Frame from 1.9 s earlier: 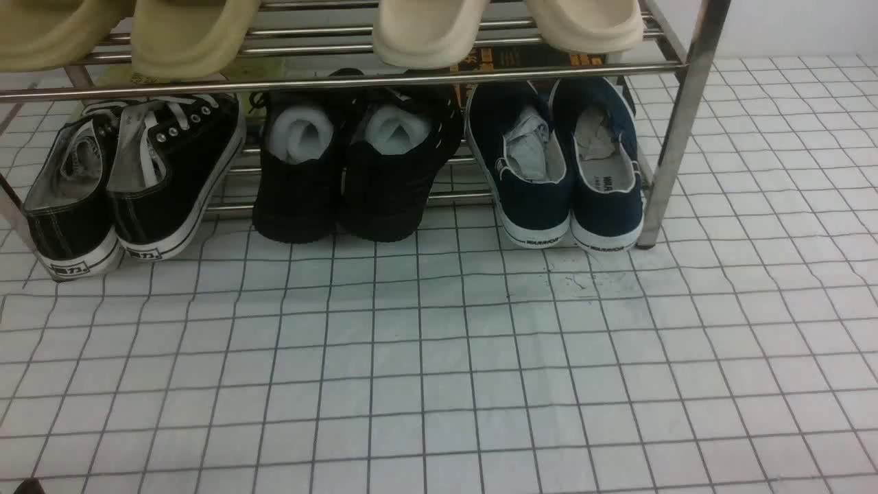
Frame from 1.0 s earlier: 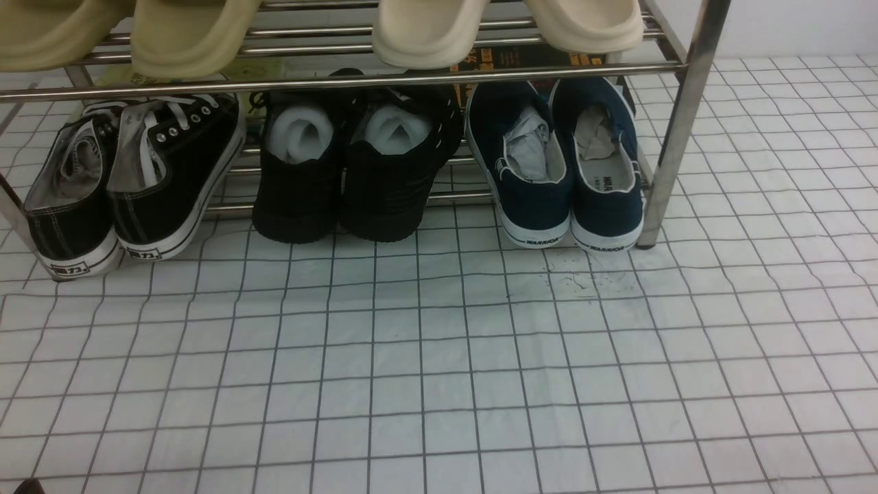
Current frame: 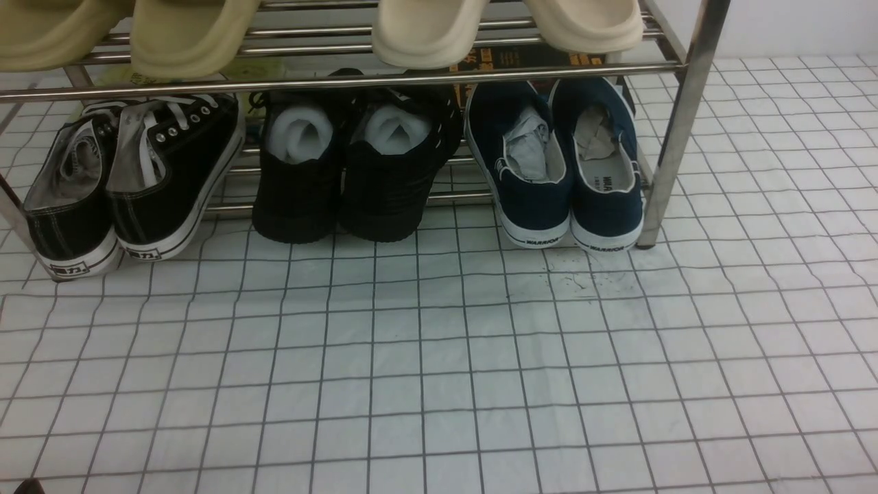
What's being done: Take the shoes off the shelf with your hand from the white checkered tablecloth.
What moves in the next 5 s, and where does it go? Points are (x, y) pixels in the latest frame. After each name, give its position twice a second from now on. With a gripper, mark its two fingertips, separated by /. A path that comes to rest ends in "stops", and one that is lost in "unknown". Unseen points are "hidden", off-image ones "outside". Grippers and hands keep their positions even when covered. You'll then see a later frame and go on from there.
navy slip-on shoe: (520, 163) (520, 163) (520, 163) (520, 163) (520, 164) (521, 167) (522, 169) (527, 177) (590, 291) (554, 321) (523, 343)
robot's right gripper: outside outside (864, 438)/(865, 439) (587, 302)/(590, 301) (520, 178)/(542, 172) (481, 187)/(528, 170) (504, 195)/(508, 193) (499, 197)/(504, 195) (564, 317)/(569, 315) (530, 348)/(535, 346) (467, 356)/(499, 346)

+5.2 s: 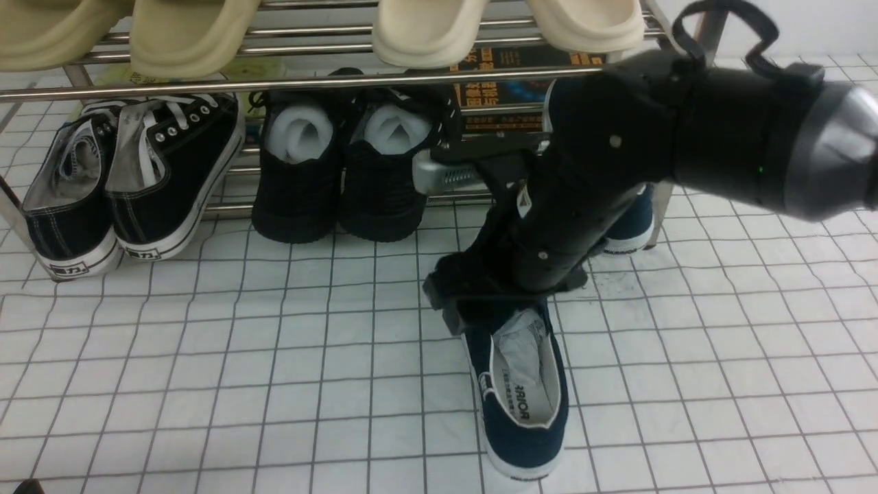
navy slip-on shoe: (602, 165) (602, 165) (606, 179) (624, 235) (633, 299) (605, 325) (599, 331) stops
robot's right gripper: (453, 325)/(512, 304) (555, 159)/(610, 147) (573, 204)/(585, 200) (612, 258)/(615, 257) (608, 322)/(611, 321) (580, 333)/(600, 327) (662, 226)/(664, 226) (759, 283)/(759, 283) (773, 287)/(774, 287) (832, 323)/(834, 322) outside

